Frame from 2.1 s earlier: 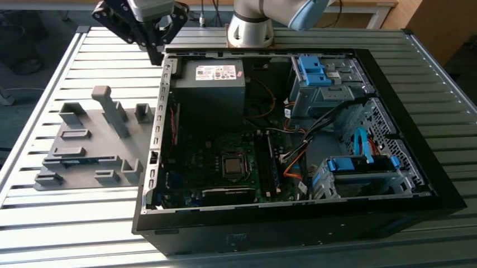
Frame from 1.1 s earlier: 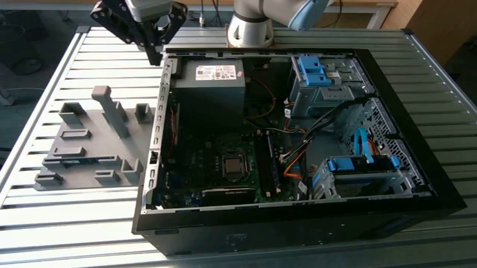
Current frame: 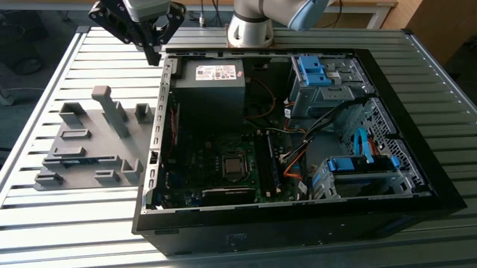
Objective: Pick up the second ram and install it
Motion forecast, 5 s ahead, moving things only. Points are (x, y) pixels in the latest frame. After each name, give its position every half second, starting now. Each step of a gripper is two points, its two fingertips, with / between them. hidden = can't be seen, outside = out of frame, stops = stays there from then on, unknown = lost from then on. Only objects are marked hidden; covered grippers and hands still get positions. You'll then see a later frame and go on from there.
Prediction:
gripper: (157, 64)/(157, 64) (156, 65)/(156, 64) (156, 65)/(155, 65) (155, 65)/(155, 65) (153, 65)/(153, 65) (151, 65)/(151, 65) (149, 65)/(148, 65) (146, 65)/(146, 65) (144, 65)/(144, 65) stops

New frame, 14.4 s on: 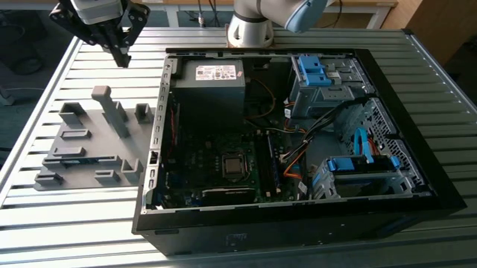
gripper: (127, 66)/(126, 66) (126, 66)/(126, 66) (125, 66)/(125, 66) (125, 66)/(124, 66) (124, 66)/(123, 66) (123, 66)/(123, 66) (122, 66)/(122, 66) (120, 66)/(120, 66) (118, 66)/(117, 66) stops

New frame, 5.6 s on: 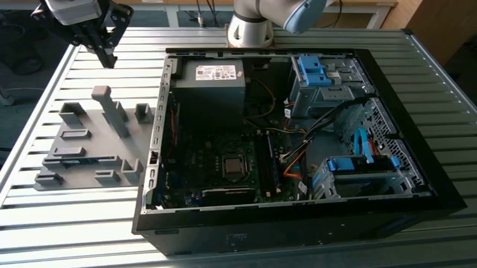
gripper: (113, 66)/(113, 66) (112, 66)/(111, 66) (111, 66)/(110, 66) (109, 66)/(109, 66) (107, 66)/(107, 66) (103, 70)/(103, 70) (100, 74)/(100, 74) (99, 77)/(99, 77) (96, 78)/(95, 78) (90, 79)/(89, 79) (83, 79)/(82, 79)

